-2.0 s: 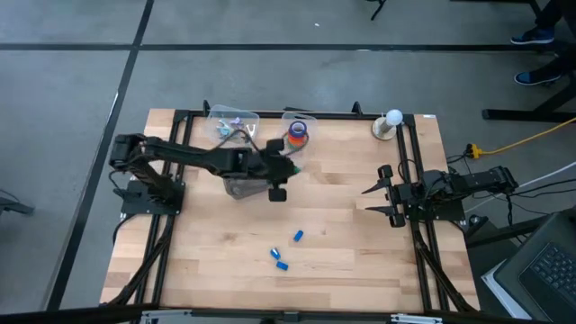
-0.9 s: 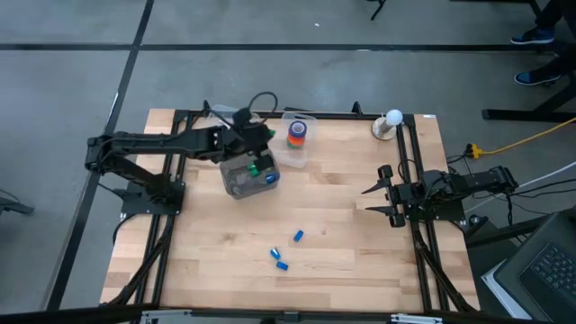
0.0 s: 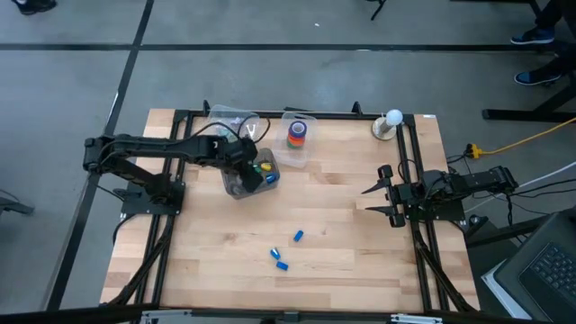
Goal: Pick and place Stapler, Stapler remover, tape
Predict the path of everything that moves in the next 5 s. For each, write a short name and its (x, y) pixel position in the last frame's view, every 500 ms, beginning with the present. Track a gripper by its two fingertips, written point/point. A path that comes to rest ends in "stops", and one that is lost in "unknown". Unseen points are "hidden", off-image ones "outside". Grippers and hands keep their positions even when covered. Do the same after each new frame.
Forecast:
small green cap: (256, 168) hidden hidden (257, 182) hidden hidden hidden (257, 182) stops
small blue cap: (275, 254) (275, 254) (275, 254) (275, 254) (275, 254) (275, 254) (275, 254) (275, 254) (275, 254) (272, 236) (266, 195)
robot's left gripper: (253, 171)/(255, 173) (259, 171)/(262, 174) (259, 172)/(264, 177) (279, 172)/(282, 177) (293, 180)/(294, 189) (286, 213)/(283, 222) (283, 245)/(277, 252) (282, 251)/(275, 259) (279, 253)/(273, 259) (276, 240)/(274, 243) (278, 187)/(277, 191)

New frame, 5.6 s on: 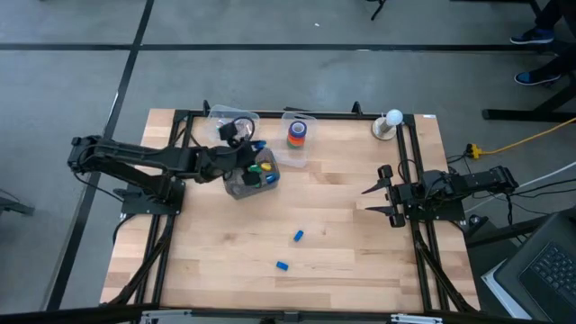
small blue cap: (259, 145) hidden hidden hidden (237, 175) (237, 175) hidden hidden hidden hidden hidden
robot's left gripper: (262, 143)/(264, 146) (241, 146)/(243, 149) (232, 163)/(235, 165) (235, 162)/(240, 167) (243, 162)/(249, 167) (284, 156)/(287, 162) (294, 168)/(295, 177) (293, 191)/(292, 200) (300, 209)/(298, 218) (300, 204)/(303, 211) (297, 207)/(301, 214)

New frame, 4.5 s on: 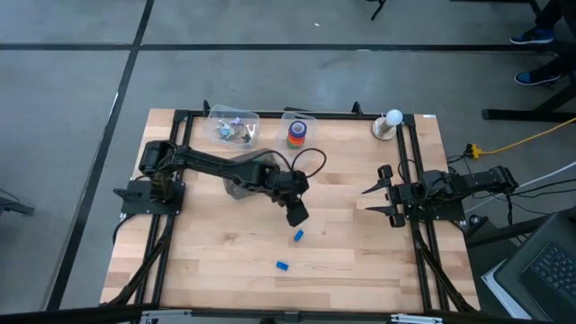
robot's left gripper: (301, 203)/(304, 210) (297, 207)/(301, 214) (298, 223)/(303, 230) (295, 231)/(301, 238) (301, 232)/(306, 240) (301, 233)/(303, 237) (300, 224)/(300, 227) (306, 205)/(306, 208) (310, 181)/(311, 184) (306, 147)/(307, 150) (287, 136)/(289, 139)

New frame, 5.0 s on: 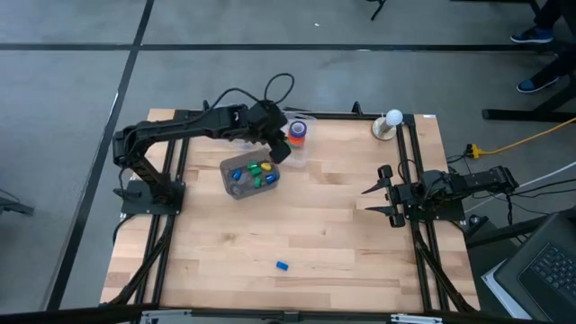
robot's left gripper: (286, 136)/(287, 139) (257, 139)/(259, 142) (255, 140)/(257, 143) (260, 153)/(262, 156) (261, 168)/(264, 172) (263, 172)/(266, 177) (283, 175)/(285, 182) (302, 190)/(302, 197) (292, 215)/(290, 222) (291, 233)/(286, 245) (296, 253)/(289, 266)

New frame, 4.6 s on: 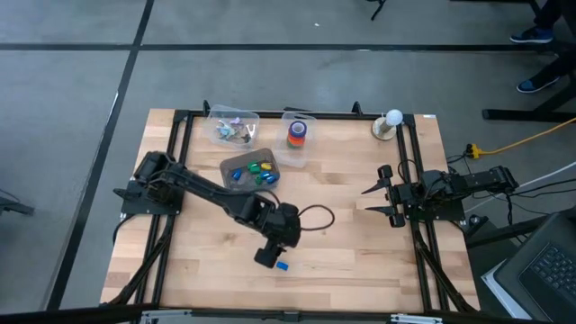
robot's left gripper: (292, 237)/(286, 250) (297, 256)/(290, 268) (293, 267)/(286, 279) (289, 261)/(283, 273) (284, 264)/(281, 269) (286, 254)/(284, 258) (289, 214)/(288, 218) (265, 169)/(265, 173) (259, 155)/(259, 160) (250, 164)/(251, 169) (257, 158)/(258, 164)

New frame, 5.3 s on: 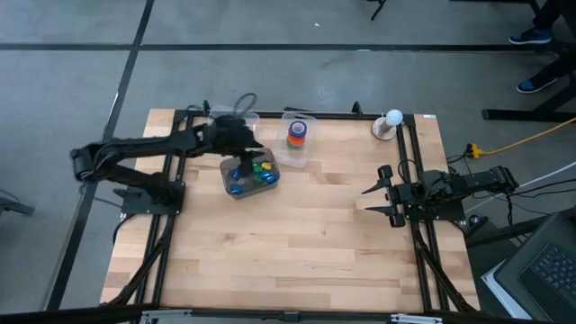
robot's left gripper: (264, 148)/(266, 154) (241, 153)/(241, 156) (227, 166)/(227, 166) (228, 176)/(228, 176) (230, 184)/(230, 184) stops

